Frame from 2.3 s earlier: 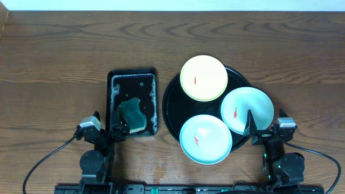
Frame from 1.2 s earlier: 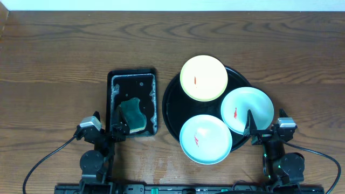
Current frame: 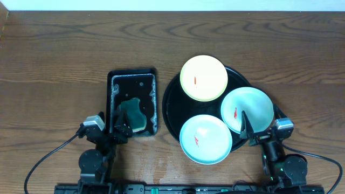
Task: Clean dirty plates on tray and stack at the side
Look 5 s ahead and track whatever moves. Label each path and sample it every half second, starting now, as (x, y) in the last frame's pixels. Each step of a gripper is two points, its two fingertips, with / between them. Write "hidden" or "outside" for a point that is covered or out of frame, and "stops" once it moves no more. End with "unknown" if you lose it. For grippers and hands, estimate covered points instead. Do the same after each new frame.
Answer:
light blue plate: (206, 139) (206, 139) (206, 139) (206, 139) (206, 139) (206, 139) (206, 139) (206, 139) (206, 139) (203, 137) (200, 135)
robot's left gripper: (103, 113)/(123, 109) (93, 111)/(118, 103) (107, 112)/(130, 103) (130, 123)/(142, 119) (135, 122)/(137, 121) (121, 105)/(137, 100) (132, 112)/(133, 112) (130, 104)/(132, 103) (131, 106)/(133, 105) stops
robot's right gripper: (243, 112)/(272, 106) (247, 99)/(279, 91) (227, 85)/(252, 79) (225, 87)/(246, 82) (226, 89)/(245, 85) (226, 91)/(245, 87) (227, 95)/(246, 91) (234, 115)/(245, 115) (226, 137)/(235, 137) (226, 128)/(226, 128) (224, 126)/(229, 127)

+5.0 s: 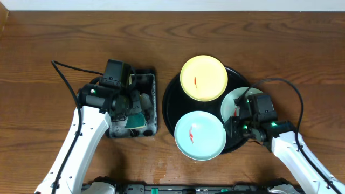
green and yellow sponge: (135, 116) (148, 115) (160, 114) (172, 113) (178, 116) (183, 119) (194, 120) (206, 121) (185, 120) (180, 119) (158, 111)
light blue plate: (200, 135) (200, 130) (201, 124) (201, 119) (201, 119) (200, 120) (201, 119) (202, 119) (199, 120) stops
light blue plate: (247, 110) (248, 106) (249, 102) (249, 98) (249, 98) (249, 98) (250, 99) stops
yellow plate: (204, 78) (205, 76) (206, 73) (208, 71) (208, 71) (208, 71) (210, 71) stops
robot's left gripper: (132, 107)/(134, 107) (132, 107)/(134, 107) (135, 107)/(136, 107) (174, 106)/(175, 106) (204, 115)/(205, 115) (180, 115)/(182, 115) (199, 108)/(200, 108) (209, 114)/(211, 114) (179, 113)/(181, 113) (172, 113)/(174, 113) (158, 97)/(160, 97)
robot's right gripper: (224, 126)/(229, 127) (220, 127)/(220, 127) (227, 115)/(227, 115) (224, 116)/(224, 116) (225, 117)/(225, 117) (225, 119)/(225, 119) (225, 119)/(225, 119) (227, 118)/(227, 118) (224, 120)/(224, 120) stops

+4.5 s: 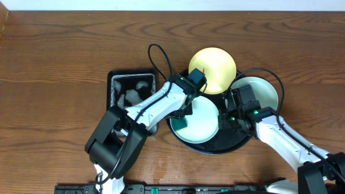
green and yellow sponge: (180, 119) (158, 111) (140, 106) (136, 110) (132, 114) stops
light blue plate: (195, 120) (196, 121) (198, 120) (197, 111) (196, 102) (174, 91) (147, 81) (125, 72) (127, 73) (142, 79) (165, 88)
robot's left gripper: (172, 113)/(174, 113) (158, 97)/(160, 97) (130, 100)/(132, 99) (126, 107)/(128, 106) (118, 106)/(135, 99) (108, 107)/(127, 99) (107, 123)/(126, 117) (107, 123)/(126, 117) (107, 123)/(126, 117) (107, 123)/(126, 117) (110, 120)/(129, 114)
robot's right gripper: (221, 119)/(221, 119) (224, 119)/(224, 119) (220, 119)/(227, 118) (222, 117)/(222, 117) (221, 97)/(221, 97) (196, 70)/(196, 70) (152, 73)/(152, 73) (146, 61)/(146, 61) (145, 60)/(145, 60) (146, 59)/(146, 59) (186, 71)/(186, 71)

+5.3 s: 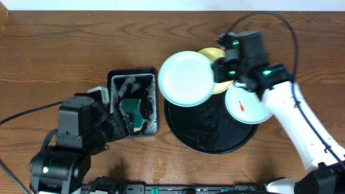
light blue plate: (187, 79) (243, 89) (299, 100) (317, 101) (310, 98) stops
light blue plate: (252, 100) (252, 100) (252, 100) (252, 100) (252, 100) (252, 100) (252, 96) (230, 103) (209, 112) stops
yellow plate: (212, 71) (212, 71) (212, 71) (212, 71) (212, 71) (212, 71) (207, 71) (202, 71) (203, 69) (204, 65) (204, 65)
robot's left gripper: (115, 118)/(133, 113) (129, 117)/(147, 115) (131, 116)/(149, 114) (131, 115)/(150, 113) (131, 115)/(150, 113) (131, 115)/(150, 113) (131, 115)/(150, 113) (131, 115)/(150, 113) (130, 115)/(148, 113) (128, 114)/(147, 112) (119, 115)/(136, 110)
robot's right gripper: (214, 68)/(214, 68) (260, 67)/(260, 67) outside (336, 120)/(336, 120) (304, 82)/(316, 93) (267, 88)/(283, 91) (275, 96)/(275, 96) (260, 95)/(260, 95) (227, 124)/(227, 124) (224, 113)/(236, 114) (227, 102)/(239, 100)

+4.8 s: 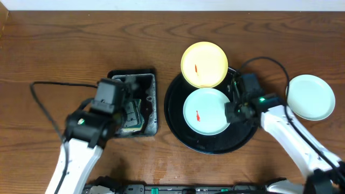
green and yellow sponge: (132, 114) (132, 117) (134, 119) (137, 111) (156, 112) (179, 114) (202, 117) (185, 120) (195, 116) (205, 118) (190, 119)
light blue plate: (208, 112) (208, 112) (208, 112) (208, 112) (206, 113) (205, 115) (204, 117) (201, 117) stops
yellow plate: (204, 65) (204, 65) (204, 65) (204, 65) (205, 66) (207, 67) (208, 68) stops
robot's left gripper: (117, 116)/(136, 111) (126, 115)/(139, 112) (135, 115)/(136, 115) (134, 104)/(135, 103) (157, 106)/(159, 105) (182, 103)/(184, 103) (202, 116)/(203, 116) (179, 118)/(180, 118) (195, 112)/(196, 112) (206, 115)/(208, 115) (185, 122)/(187, 121)
robot's right gripper: (226, 113)/(238, 112) (228, 103)/(241, 101) (229, 104)/(241, 102) (225, 99)/(237, 97) (228, 105)/(231, 104) (227, 113)/(227, 113) (226, 115)/(226, 115) (224, 116)/(224, 116) stops

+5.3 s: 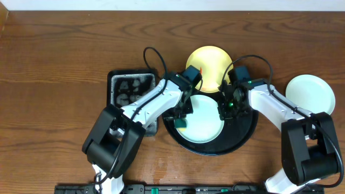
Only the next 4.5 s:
green and yellow sponge: (181, 120) (161, 109) (132, 110) (132, 115) stops
light blue plate: (199, 119) (200, 119) (200, 119) (199, 114) (194, 90) (136, 86) (129, 87) (128, 77) (130, 76) (131, 75)
robot's left gripper: (176, 116)/(177, 116) (156, 101)/(158, 101) (125, 108)/(132, 105) (121, 98)/(137, 92) (110, 110)/(132, 102) stops
robot's right gripper: (223, 117)/(223, 117) (223, 117)/(223, 117) (223, 117)/(223, 117) (224, 111)/(224, 111) (217, 82)/(217, 82) (161, 75)/(161, 75) (148, 70)/(148, 70) (151, 61)/(151, 61) stops

